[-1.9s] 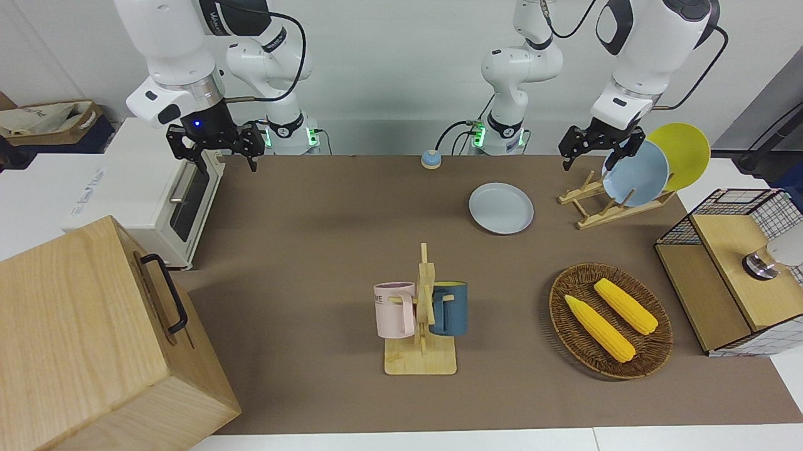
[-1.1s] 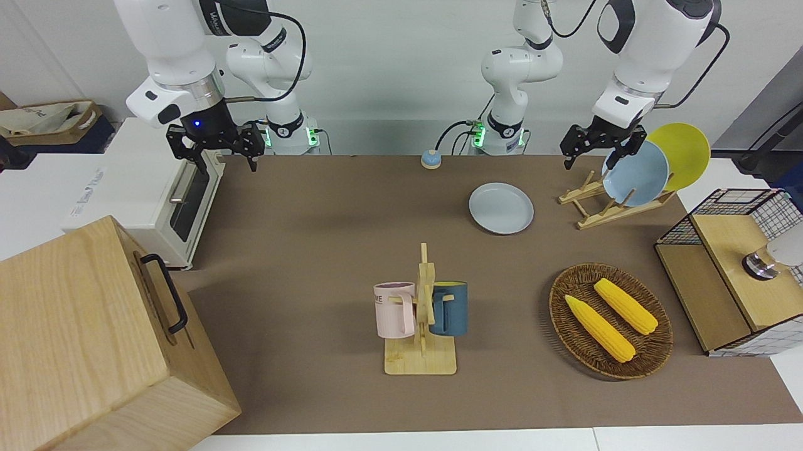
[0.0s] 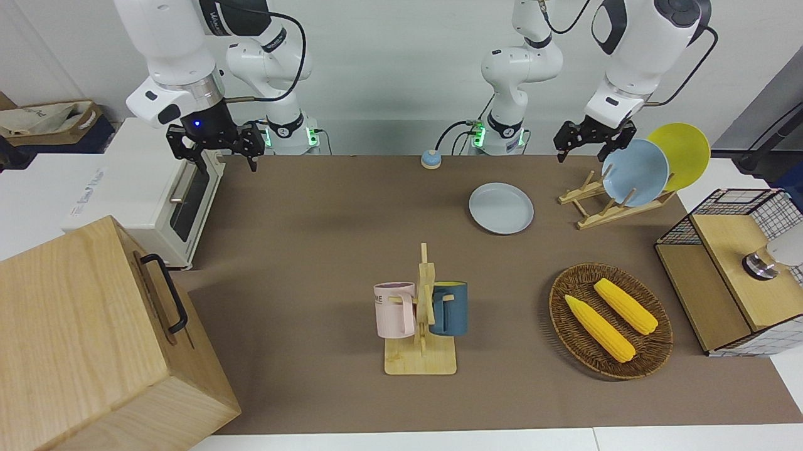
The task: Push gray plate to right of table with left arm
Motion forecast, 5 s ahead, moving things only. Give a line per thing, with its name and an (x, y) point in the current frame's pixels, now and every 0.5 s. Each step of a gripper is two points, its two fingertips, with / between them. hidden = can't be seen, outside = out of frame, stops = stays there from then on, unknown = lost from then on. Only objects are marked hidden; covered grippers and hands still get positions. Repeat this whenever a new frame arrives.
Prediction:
right gripper: (560, 162)/(601, 162) (548, 174)/(584, 174) (538, 178)/(573, 178) (536, 182)/(571, 182) (534, 185)/(568, 187) (525, 201)/(558, 203) (519, 208)/(551, 209) (520, 209)/(548, 211) (528, 212)/(536, 213) (529, 212)/(535, 212) (514, 212)/(519, 212)

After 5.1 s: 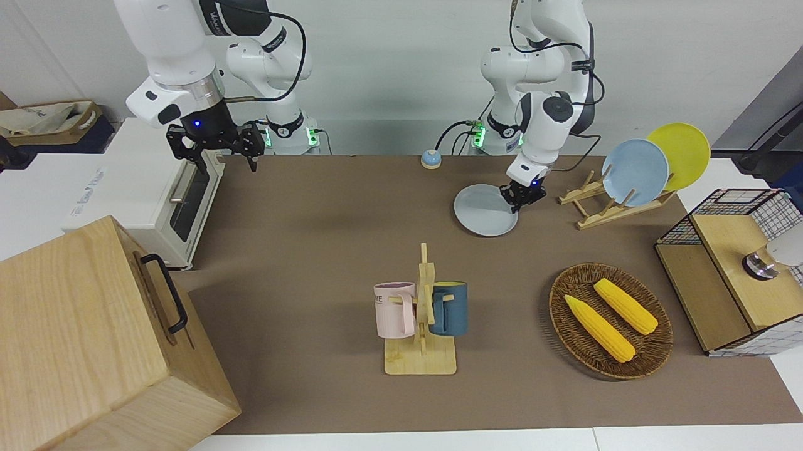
gray plate: (486, 210) (474, 210) (428, 214) (413, 215) (383, 218) (364, 217) (341, 216) (322, 221) (314, 223) stops
right gripper: (512, 212)/(517, 212) (500, 212)/(505, 212) (455, 213)/(459, 213) (440, 213)/(444, 213) (410, 213)/(414, 213) (391, 211)/(395, 211) (369, 211)/(372, 211) (350, 215)/(353, 215) (339, 217)/(348, 216) (326, 216)/(356, 211) (329, 216)/(361, 211)

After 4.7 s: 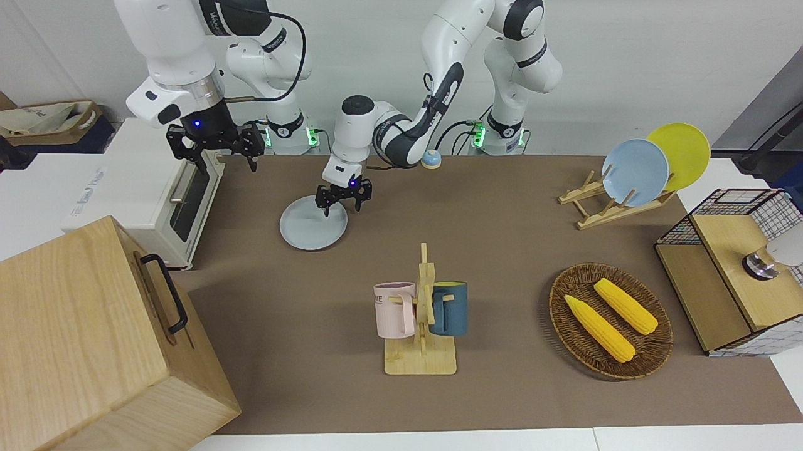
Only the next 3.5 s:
right gripper: (326, 215)/(358, 210) (332, 217)/(363, 212) (377, 208)/(410, 204) (424, 199)/(459, 195) (457, 195)/(493, 190) (506, 179)/(543, 177) (529, 170)/(568, 168) (546, 164)/(586, 163)

